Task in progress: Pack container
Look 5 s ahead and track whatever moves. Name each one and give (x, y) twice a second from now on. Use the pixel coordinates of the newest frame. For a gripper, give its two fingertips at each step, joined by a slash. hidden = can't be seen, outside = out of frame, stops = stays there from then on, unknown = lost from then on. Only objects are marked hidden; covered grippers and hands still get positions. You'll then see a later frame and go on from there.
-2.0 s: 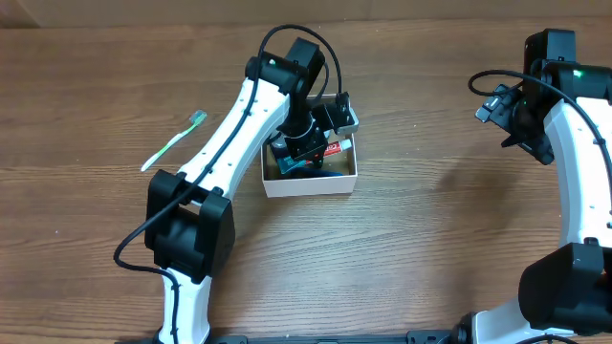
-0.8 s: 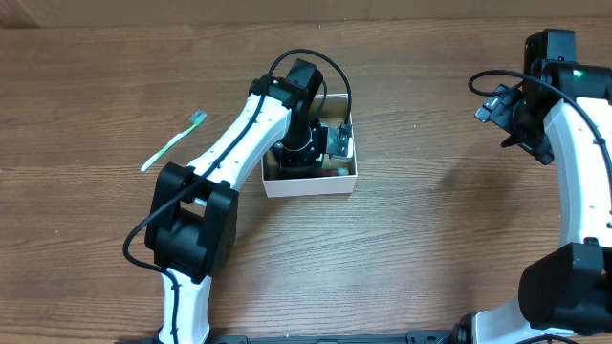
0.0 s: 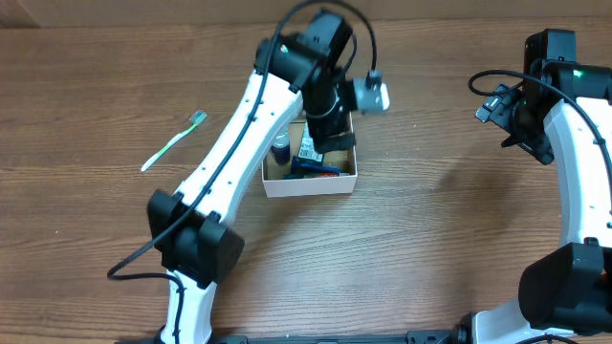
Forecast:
green and white toothbrush: (174, 140) (174, 140) (174, 140) (174, 140) (174, 140) (176, 142) (181, 146) (192, 154) (198, 158) (226, 135) (255, 111)
robot's left gripper: (340, 98)/(348, 145) (194, 61)/(242, 86) (141, 112)/(187, 114) (159, 127)/(198, 137) (166, 134)/(203, 147) (173, 144)/(201, 149) (182, 145)/(195, 148) (194, 147)/(195, 147) (201, 149)/(202, 149) (197, 110)/(198, 109) (238, 80)/(239, 81)

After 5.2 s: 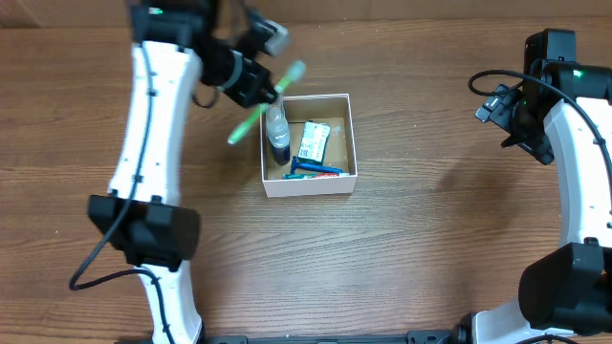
green and white toothbrush: (266, 102) (317, 137) (311, 152) (308, 164) (306, 172) stops
robot's left gripper: (278, 98)/(279, 99) (324, 133)/(325, 134) (318, 149)/(319, 151) (316, 156)/(316, 165) (316, 138)/(315, 179) (340, 89)/(348, 139) (188, 83)/(246, 115) (141, 175)/(208, 189) (183, 227)/(233, 228) (203, 203)/(249, 211) (168, 187)/(218, 185)

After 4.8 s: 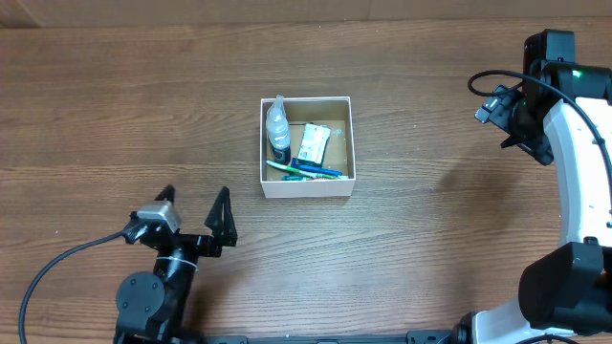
robot's left gripper: (173, 186)/(224, 187) (160, 187)/(210, 185) (168, 202)/(215, 198) stops
robot's right gripper: (489, 122)/(535, 150) (489, 122)/(535, 150) (489, 122)/(535, 150) (489, 122)/(535, 150) (489, 122)/(535, 150) (499, 106)/(550, 138) (555, 159)/(610, 195) (474, 158)/(527, 154) (454, 183)/(503, 177) (444, 188)/(490, 188) (435, 194)/(483, 191)

